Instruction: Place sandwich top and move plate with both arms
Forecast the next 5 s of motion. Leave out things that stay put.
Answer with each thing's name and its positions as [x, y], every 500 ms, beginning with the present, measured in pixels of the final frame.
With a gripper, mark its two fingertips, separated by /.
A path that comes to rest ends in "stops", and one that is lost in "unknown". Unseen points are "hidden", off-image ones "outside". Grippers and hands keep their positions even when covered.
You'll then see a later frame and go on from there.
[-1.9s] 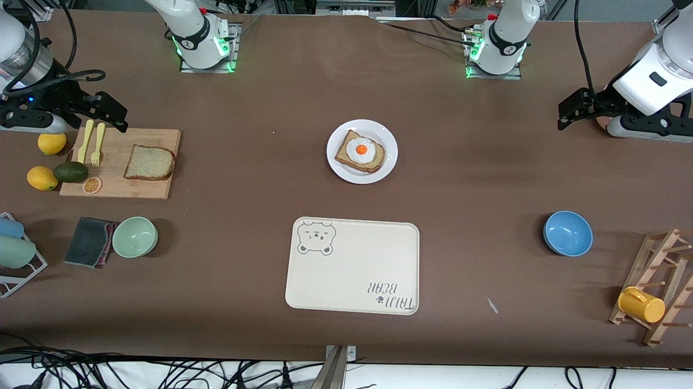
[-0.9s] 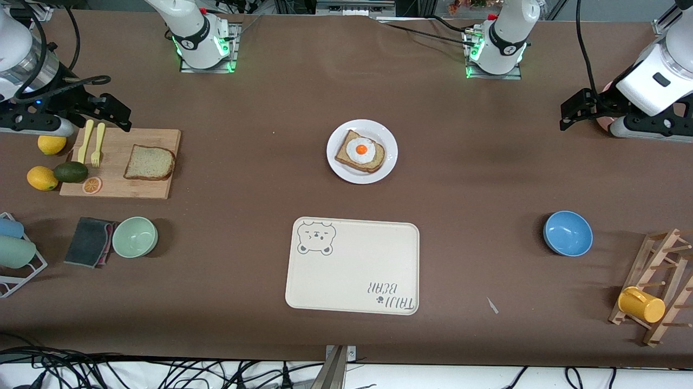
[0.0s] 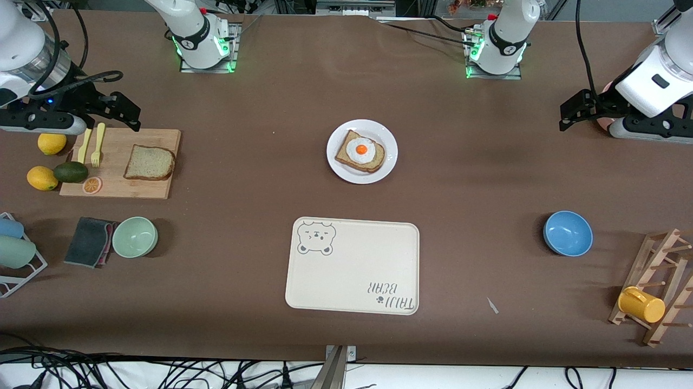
robot's right gripper: [94, 126]/[136, 128] [96, 123]/[137, 126] [95, 119]/[135, 122] [122, 133]/[162, 133] [148, 145]/[184, 147] [153, 144]/[184, 150] [151, 153]/[179, 158] [151, 161]/[176, 166] [155, 163]/[176, 167] [159, 165]/[174, 168] [163, 167]/[170, 169]

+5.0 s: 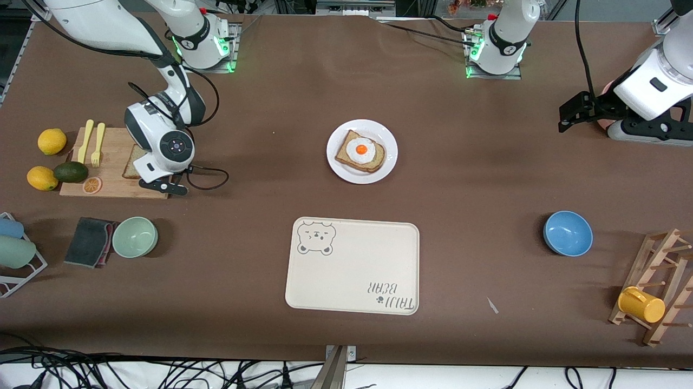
plain bread slice: [148, 163] [153, 166] hidden hidden [282, 151] [334, 145] [352, 146] [357, 147] [360, 147] stops
robot's right gripper: [163, 167]/[170, 169] [163, 169]/[166, 170] [193, 162]/[196, 163] [252, 147]/[255, 147] [288, 140]/[291, 141] [341, 133]/[344, 134] [354, 132]/[357, 132] [356, 137]/[359, 137] [359, 135]/[363, 135] [352, 132]/[375, 138] [339, 142]/[369, 151]

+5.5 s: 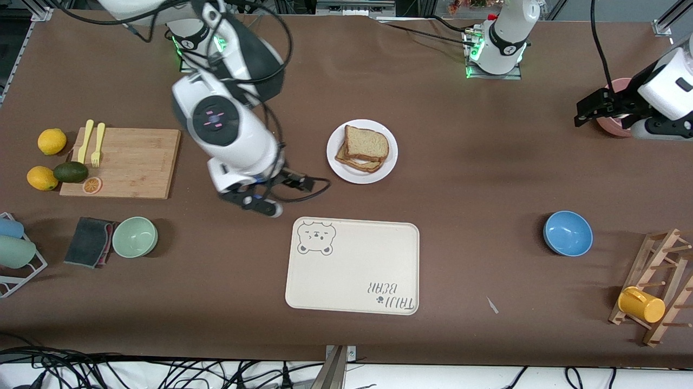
robot's left gripper: [576, 122]/[620, 124] [574, 122]/[617, 125] [571, 128]/[614, 130] [498, 147]/[534, 155] [444, 154]/[468, 164] [424, 148]/[437, 160] [406, 150]/[415, 162] [391, 156]/[399, 165] [386, 157]/[390, 165] stops
robot's right gripper: [271, 177]/[304, 188] [206, 192]/[243, 201] [123, 174]/[162, 181] [83, 137]/[124, 139] [56, 123]/[99, 127] [56, 124]/[100, 127] [62, 124]/[105, 127] [65, 124]/[108, 126] [67, 124]/[110, 127] [68, 125]/[111, 127] [71, 125]/[116, 126]

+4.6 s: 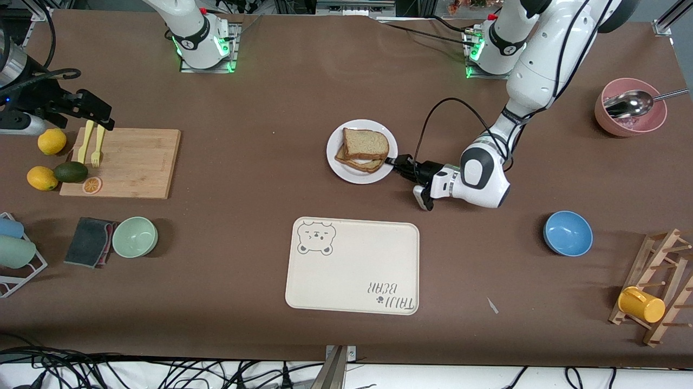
plain bread slice: [366, 145] [365, 144] [367, 149] [362, 166] [366, 200] [368, 244] [360, 252] stops
white round plate: [362, 151] [362, 150] [362, 153] [356, 170] [361, 205] [364, 249] [356, 258] stops
bread slice with fried egg: [361, 152] [360, 151] [359, 154] [354, 172] [359, 208] [363, 252] [355, 262] stops
robot's left gripper: [386, 160]/[388, 163] [387, 163]/[388, 163] [388, 164]/[388, 165] [385, 181]/[385, 182] [393, 210]/[394, 211] [397, 246]/[397, 246] [389, 254]/[390, 254] [389, 255]/[391, 255] [392, 258]/[402, 261] [407, 249]/[422, 256] [438, 229]/[463, 243]

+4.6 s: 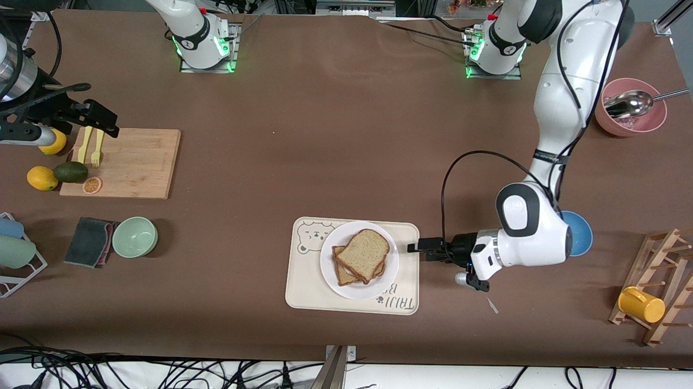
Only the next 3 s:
robot's left gripper: [409, 248]/[426, 256] [444, 226]/[470, 240] [496, 199]/[534, 215] [526, 152]/[571, 165] [554, 143]/[598, 150] [566, 135]/[610, 140] [570, 125]/[613, 130]

